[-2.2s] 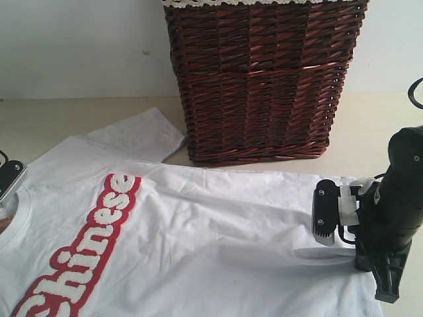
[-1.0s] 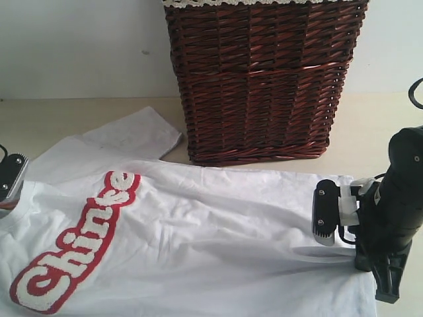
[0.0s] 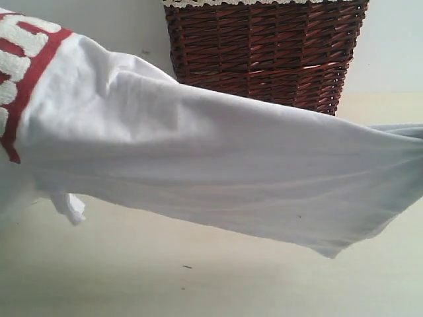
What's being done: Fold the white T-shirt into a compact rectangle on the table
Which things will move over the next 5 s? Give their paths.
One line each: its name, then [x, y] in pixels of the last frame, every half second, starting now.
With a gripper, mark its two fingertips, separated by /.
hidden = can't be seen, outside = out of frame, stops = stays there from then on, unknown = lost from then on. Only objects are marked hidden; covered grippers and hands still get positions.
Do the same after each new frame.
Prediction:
white T-shirt: [182, 149] [180, 198] [150, 265] [153, 219] [149, 205] [149, 205] [149, 205] [149, 205] [149, 205] [146, 208] [143, 213]
robot's left gripper: outside outside outside outside outside [28, 194]/[28, 194] [46, 214]/[46, 214] [55, 243]/[56, 243] [56, 245]/[57, 245] [56, 256]/[57, 256] [48, 232]/[48, 232]
robot's right gripper: outside outside [409, 256]/[409, 249] [336, 161]/[339, 157] [320, 101]/[339, 93] [327, 111]/[327, 111] [323, 125]/[323, 125] [323, 125]/[323, 125] [322, 127]/[322, 127] [324, 122]/[324, 122] [325, 117]/[325, 116]

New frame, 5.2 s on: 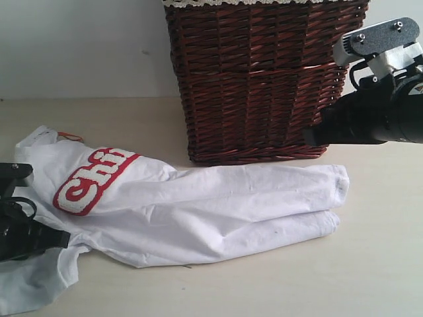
white T-shirt: [142, 215] [138, 219] [133, 223] [131, 226] [131, 227] [137, 229] [144, 232] [152, 234] [152, 233] [153, 227] [158, 239]
robot's left gripper: [51, 247]/[52, 247] [55, 245]/[55, 245] [45, 278]/[45, 278] [14, 198]/[15, 198] [15, 203]/[16, 203] [22, 212]/[23, 212] [17, 215]/[18, 215] outside/[5, 189] [12, 214]/[31, 207] [10, 242]/[11, 241] outside
robot's right gripper: [325, 116]/[325, 116] [324, 120]/[324, 119] [324, 115]/[325, 115] [289, 175]/[289, 175] [317, 216]/[317, 216] [325, 231]/[326, 231] [380, 306]/[380, 306] [334, 211]/[334, 211] [313, 220]/[313, 220] [324, 222]/[324, 222] [338, 226]/[338, 226]

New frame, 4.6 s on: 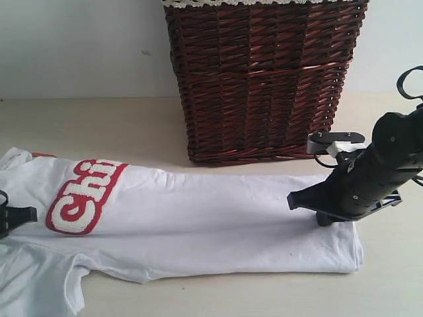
white T-shirt: [153, 226] [159, 242] [157, 239] stops
robot's left gripper: [4, 245]/[5, 245] outside [14, 185]/[14, 185] outside/[9, 230] [30, 184]/[35, 182] [2, 212]/[3, 211] outside/[3, 180] [21, 206]/[37, 208] outside [5, 304]/outside outside
robot's right gripper: [327, 224]/[328, 224] [336, 211]/[336, 211] [319, 195]/[320, 195] [318, 203]/[318, 203] [317, 199]/[317, 199] [312, 205]/[312, 205] [314, 177]/[314, 177] [327, 124]/[327, 124] [355, 116]/[356, 116] [363, 110]/[363, 110] [361, 107]/[362, 107]

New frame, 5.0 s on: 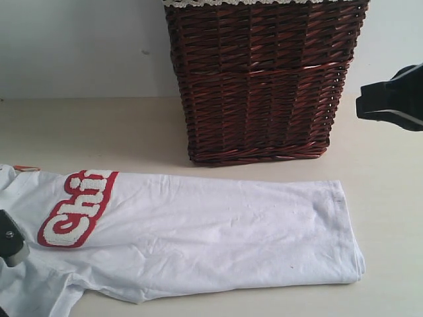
white T-shirt: [156, 237] [157, 237] [157, 237] [171, 253] [176, 259] [176, 259] [176, 259] [176, 259] [176, 259] [174, 257] [169, 249]
robot's left gripper: outside [82, 307]/outside outside outside [68, 227]/[73, 253] [58, 224]/[70, 259] [41, 231]/[53, 254] [57, 205]/[63, 217] [20, 213]/[31, 215] [82, 216]/[82, 216] [78, 176]/[78, 176]

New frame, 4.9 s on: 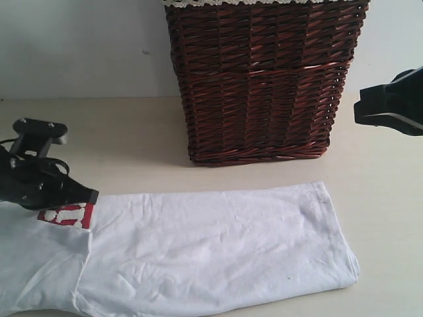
white T-shirt: [169, 250] [169, 249] [169, 248] [169, 247] [169, 247] [170, 244] [175, 232] [250, 239] [254, 252] stops
robot's left gripper: [78, 192]/[78, 192] [188, 191]/[188, 191] [218, 210]/[218, 211] [81, 143]/[108, 142] outside outside [43, 143]/[50, 140] [279, 114]/[287, 112] [270, 142]/[306, 141] [197, 59]/[197, 59] [97, 136]/[98, 136]
robot's right gripper: [359, 113]/[359, 113] [359, 113]/[359, 113] [358, 113]/[359, 113] [358, 114]/[359, 114] [356, 114]/[357, 114] [355, 117]/[355, 117] [354, 117]/[354, 117] [362, 110]/[362, 110] [362, 112]/[375, 110] [367, 179]/[394, 178] [350, 208]/[380, 213]

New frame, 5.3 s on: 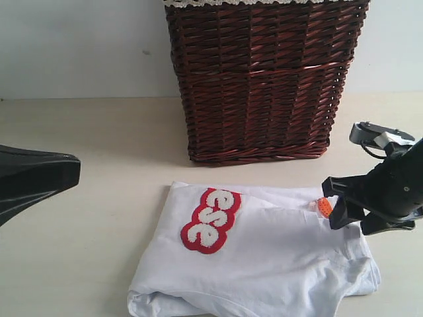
white T-shirt: [254, 252] [254, 252] [254, 252] [254, 252] [254, 252] [254, 252] [258, 250] [270, 243] [282, 236] [283, 236] [286, 238]
robot's left gripper: [75, 162]/[75, 162] [73, 162]/[73, 163] [72, 160]/[73, 160] [73, 164]/[73, 164] [4, 188]/[5, 189] outside outside outside outside outside outside
robot's right gripper: [333, 222]/[364, 228] [324, 240]/[355, 247] [332, 228]/[333, 228] [340, 201]/[368, 204] [327, 233]/[360, 239] [319, 233]/[343, 238] [333, 246]/[333, 246] [346, 149]/[347, 150] [362, 169]/[389, 169] [314, 184]/[325, 184] [331, 239]/[331, 239]

